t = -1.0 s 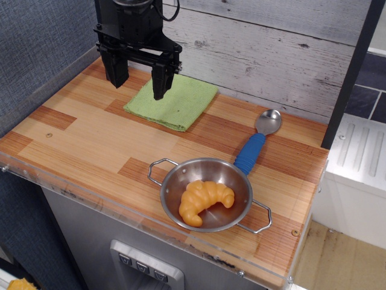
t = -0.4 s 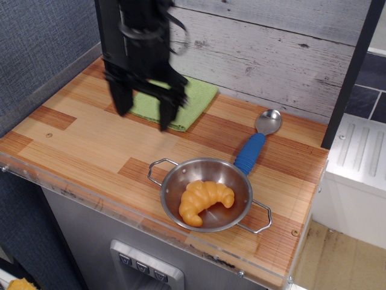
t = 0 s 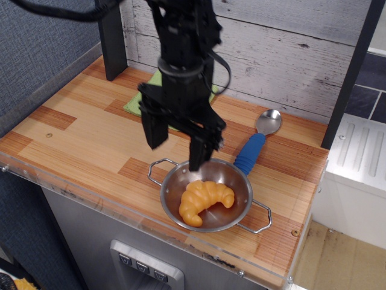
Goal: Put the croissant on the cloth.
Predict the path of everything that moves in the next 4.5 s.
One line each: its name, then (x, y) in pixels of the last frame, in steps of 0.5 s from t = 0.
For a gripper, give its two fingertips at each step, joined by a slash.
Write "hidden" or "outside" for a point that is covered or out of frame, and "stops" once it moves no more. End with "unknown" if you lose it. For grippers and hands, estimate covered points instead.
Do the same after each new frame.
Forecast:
orange toy croissant: (204, 200) (205, 201) (206, 203) (207, 203) (209, 172) (202, 103) (174, 78) (171, 78) (177, 95) (177, 95)
black robot gripper: (156, 147)/(195, 169) (165, 166)/(202, 189) (175, 184)/(209, 210) (184, 199)/(215, 225) (189, 170)/(217, 190) (181, 103)/(212, 117) (153, 81)/(182, 90) (147, 77)/(177, 87) (138, 72)/(176, 85) (138, 82)/(180, 95)

